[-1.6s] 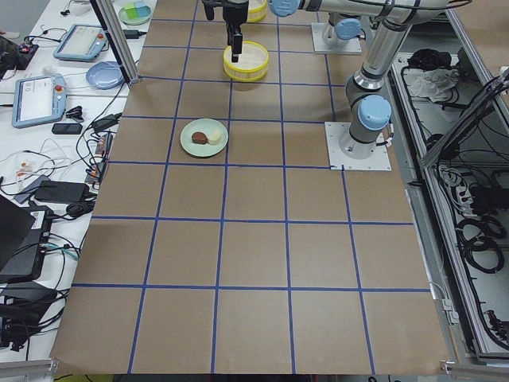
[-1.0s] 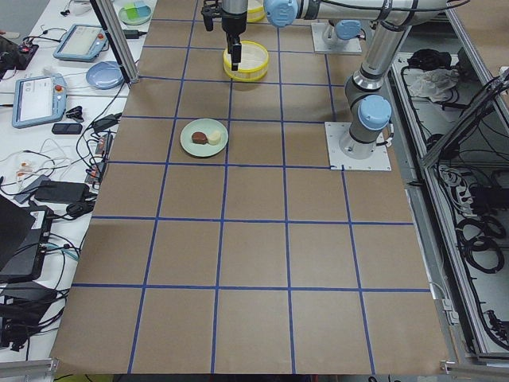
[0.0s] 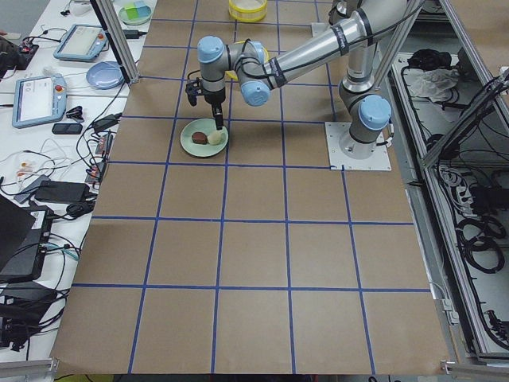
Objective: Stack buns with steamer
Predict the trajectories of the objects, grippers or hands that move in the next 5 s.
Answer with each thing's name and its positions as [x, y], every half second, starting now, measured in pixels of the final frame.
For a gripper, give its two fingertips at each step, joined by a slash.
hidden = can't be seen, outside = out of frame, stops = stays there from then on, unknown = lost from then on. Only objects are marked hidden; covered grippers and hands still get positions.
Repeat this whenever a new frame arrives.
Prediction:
white bun: [214, 138] [214, 138] [214, 138] [214, 137] [214, 133] [214, 114] [213, 95] [224, 78] [240, 60] [246, 62] [248, 65]
robot's left gripper: [219, 130]/[216, 113] [222, 139]/[218, 124] [219, 144]/[216, 129] [218, 144]/[215, 129] [217, 142]/[214, 131] [213, 133]/[212, 132] [213, 103]/[213, 102] [229, 66]/[229, 65] [243, 58]/[243, 57] [247, 63]/[245, 58] [248, 63]/[242, 50]

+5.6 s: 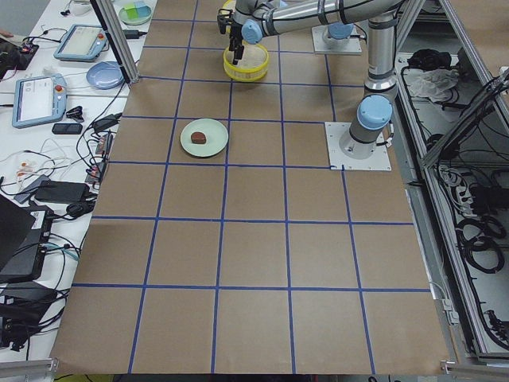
brown bun: [199, 138] [199, 138] [199, 138] [199, 138] [199, 138] [199, 138] [198, 131] [197, 120] [197, 107] [214, 84] [232, 60]
yellow steamer tier: [246, 14] [246, 25] [246, 36] [246, 44] [246, 46] stops
robot's left gripper: [236, 65]/[232, 52] [213, 84]/[212, 70] [202, 119]/[203, 104] [202, 138]/[203, 121] [200, 139]/[203, 122] [198, 142]/[201, 125] [200, 138]/[201, 130] [196, 131]/[197, 130] [198, 106]/[198, 105] [217, 70]/[217, 69] [236, 54]/[236, 52]
robot's right gripper: [245, 2]/[245, 1] [245, 20]/[245, 19] [245, 29]/[245, 28] [245, 33]/[245, 32] [245, 36]/[245, 35] [245, 36]/[244, 35] [245, 37]/[245, 36] [244, 37]/[243, 31] [238, 17]/[237, 6] outside outside

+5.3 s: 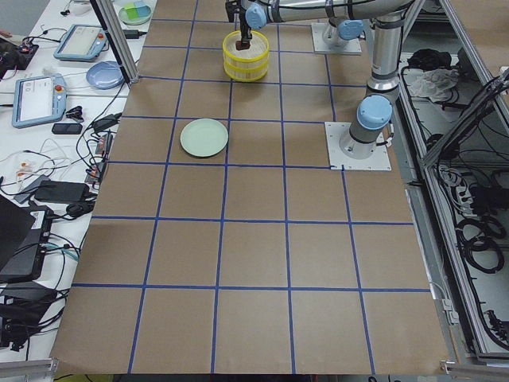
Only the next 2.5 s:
brown bun: [243, 45] [247, 50] [251, 54] stops
robot's left gripper: [243, 47]/[243, 46] [249, 49]/[245, 39] [247, 49]/[243, 36] [226, 55]/[227, 40] [217, 57]/[218, 41] [228, 53]/[228, 37]

